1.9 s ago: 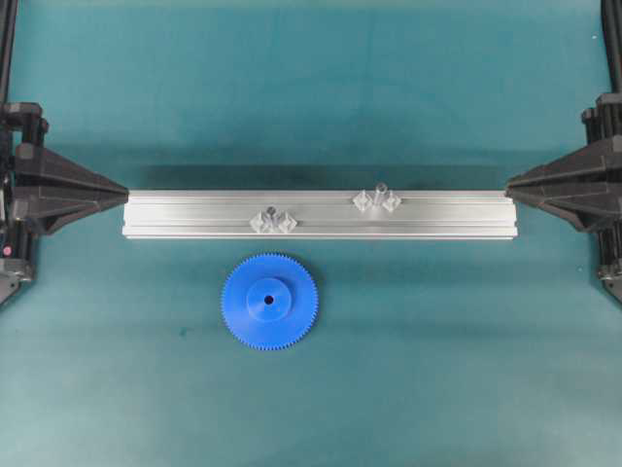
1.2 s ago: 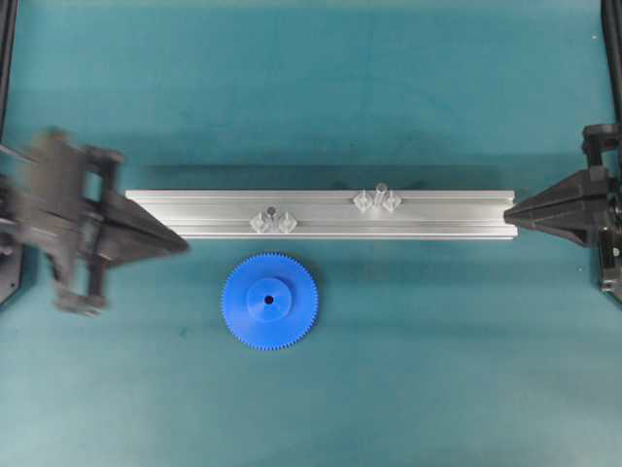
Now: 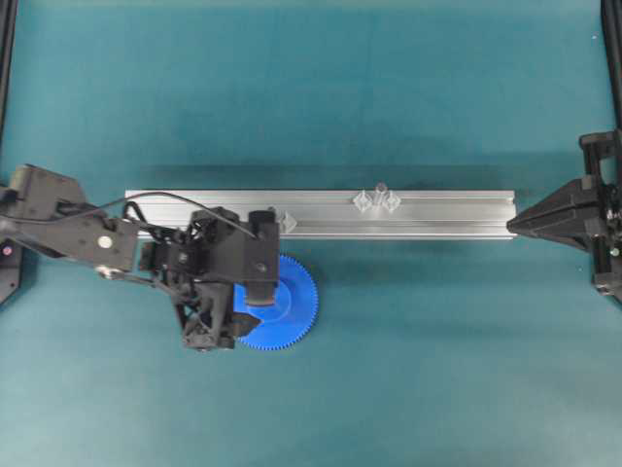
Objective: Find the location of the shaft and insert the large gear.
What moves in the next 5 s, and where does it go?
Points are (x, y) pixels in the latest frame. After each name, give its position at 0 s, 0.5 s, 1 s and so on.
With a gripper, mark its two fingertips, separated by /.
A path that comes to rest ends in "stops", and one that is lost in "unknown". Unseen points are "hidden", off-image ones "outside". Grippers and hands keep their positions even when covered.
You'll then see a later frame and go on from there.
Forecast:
large blue gear: (269, 301) (269, 301) (269, 301) (269, 301) (269, 301) (269, 301) (281, 296) (320, 256) (360, 210) (384, 200) (392, 194)
left gripper: (264, 279)/(262, 321) (270, 281)/(269, 324) (271, 281)/(269, 324) (272, 282)/(270, 323) (272, 282)/(271, 322) (272, 283)/(271, 321) (283, 278)/(281, 315) (321, 239)/(317, 277) (362, 194)/(361, 233) (385, 183)/(383, 222) (392, 177)/(390, 217)
right gripper: (506, 223)/(506, 229) (508, 224)/(508, 230) (512, 224)/(512, 230) (513, 224)/(513, 230) (514, 224)/(514, 230) (515, 224)/(515, 230) (516, 223)/(516, 229) (519, 222)/(519, 228) (524, 221)/(524, 227) stops

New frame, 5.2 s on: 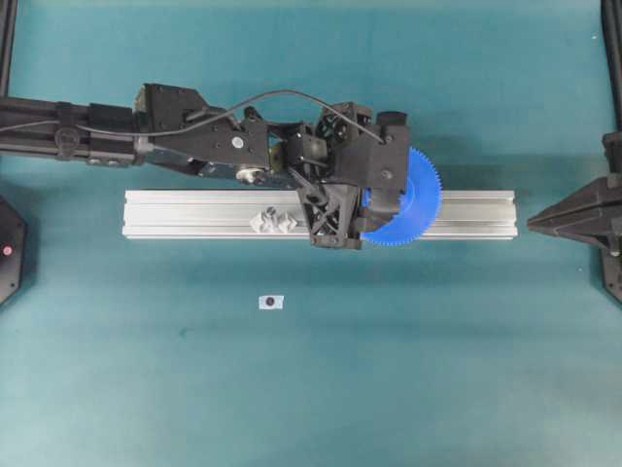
left gripper: (390, 176)/(388, 216) (389, 176)/(388, 216) (384, 173)/(383, 213) (384, 169)/(384, 209) (385, 166)/(386, 206) (385, 166)/(387, 205) (385, 165)/(388, 206) (387, 158)/(391, 204) (390, 149)/(395, 201) (394, 139)/(398, 198) (389, 109)/(396, 171)

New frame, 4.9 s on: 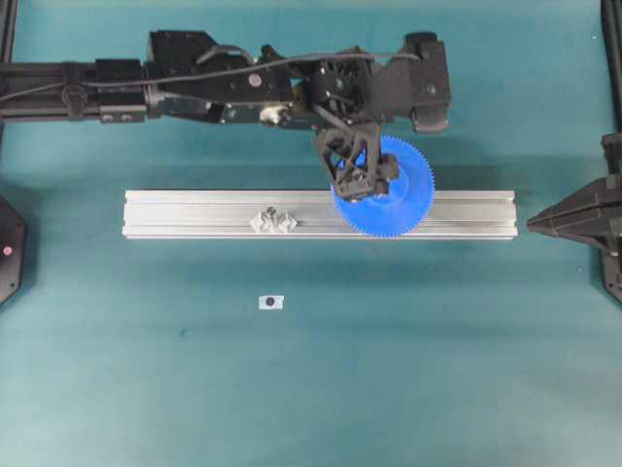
left gripper: (390, 109)/(397, 170) (383, 112)/(390, 173) (387, 112)/(393, 173) (395, 129)/(400, 189) (392, 142)/(396, 202) (394, 151)/(397, 211) (394, 148)/(399, 210) (382, 139)/(389, 203) (355, 144)/(361, 206) (327, 151)/(331, 210) (307, 154)/(312, 211)

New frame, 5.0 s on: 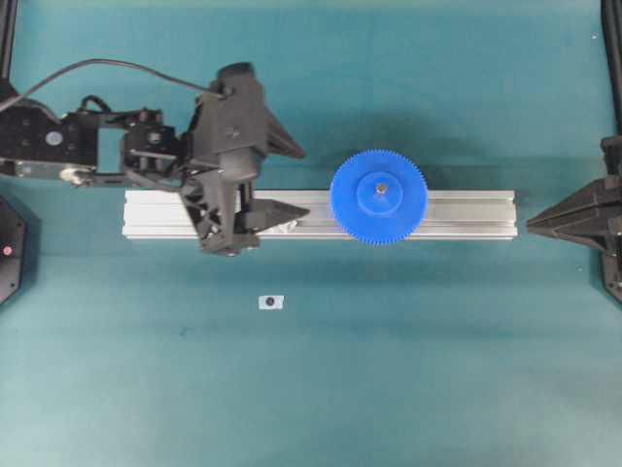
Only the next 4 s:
left gripper: (305, 155)/(310, 211) (282, 168)/(287, 225) (285, 172)/(288, 229) stops

